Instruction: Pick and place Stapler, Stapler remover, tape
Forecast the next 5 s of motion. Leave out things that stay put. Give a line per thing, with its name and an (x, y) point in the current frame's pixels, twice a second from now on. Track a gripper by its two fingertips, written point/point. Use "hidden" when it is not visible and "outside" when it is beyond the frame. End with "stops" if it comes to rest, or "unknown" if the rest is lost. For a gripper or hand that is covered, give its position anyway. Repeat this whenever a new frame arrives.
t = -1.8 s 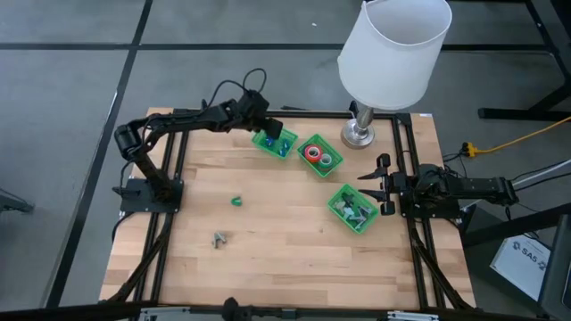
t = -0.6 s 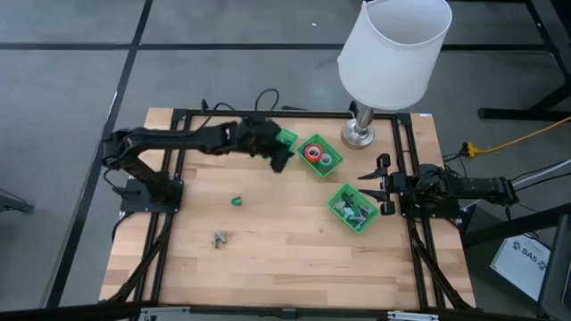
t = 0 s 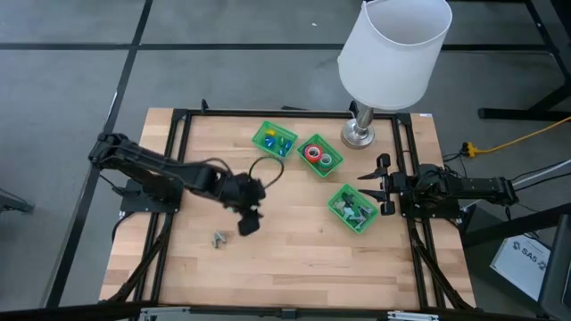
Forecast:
robot's left gripper: (262, 205)/(264, 215) (243, 211)/(244, 222) (244, 205)/(245, 217) (243, 199)/(243, 211) (244, 198)/(243, 210) (245, 201)/(243, 212) (237, 198)/(235, 209) (237, 196)/(237, 206) (241, 201)/(241, 207) (250, 201)/(250, 204) (276, 176)/(277, 178)

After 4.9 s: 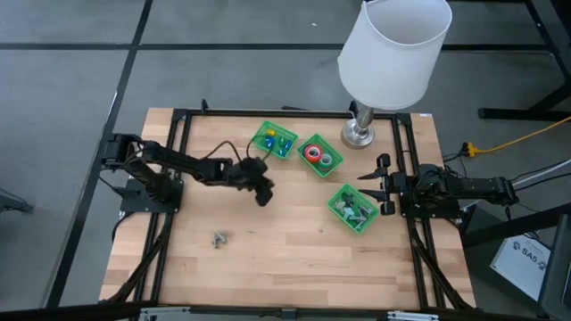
robot's left gripper: (273, 183)/(274, 185) (278, 147)/(280, 149) (277, 137)/(279, 138) (278, 127)/(282, 131) (285, 141)/(288, 145) (296, 186)/(296, 191) (268, 228)/(268, 234) (225, 242)/(223, 249) (212, 244)/(208, 251) (215, 242)/(210, 247) (217, 245)/(213, 248)

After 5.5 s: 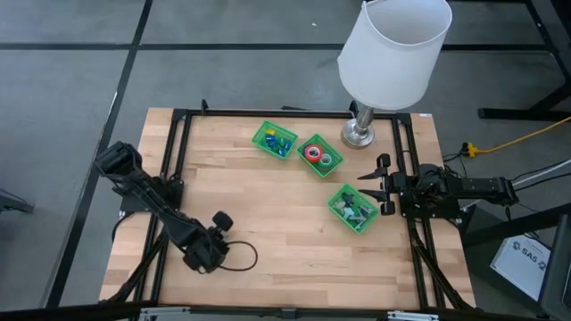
grey staple remover: (223, 236) (255, 228) (290, 210) (329, 202) (349, 204) (353, 210) stops
robot's left gripper: (220, 242)/(219, 243) (254, 236)/(254, 237) (284, 217)/(283, 218) (333, 202)/(333, 203) (349, 197)/(349, 202) (348, 196)/(348, 204) (319, 184)/(318, 193) (263, 174)/(264, 182) (238, 175)/(238, 183) (227, 169)/(226, 178) (222, 168)/(221, 178)

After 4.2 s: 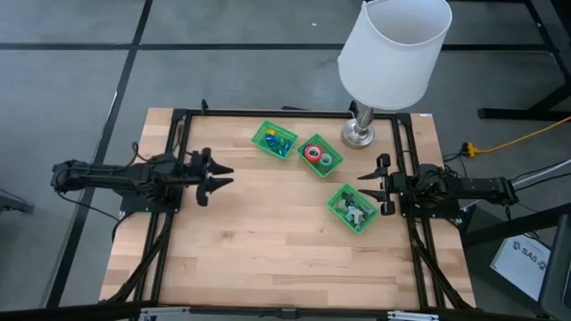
robot's left gripper: (234, 170)/(234, 179) (223, 168)/(221, 177) (222, 164)/(222, 173) (228, 171)/(228, 179) stops

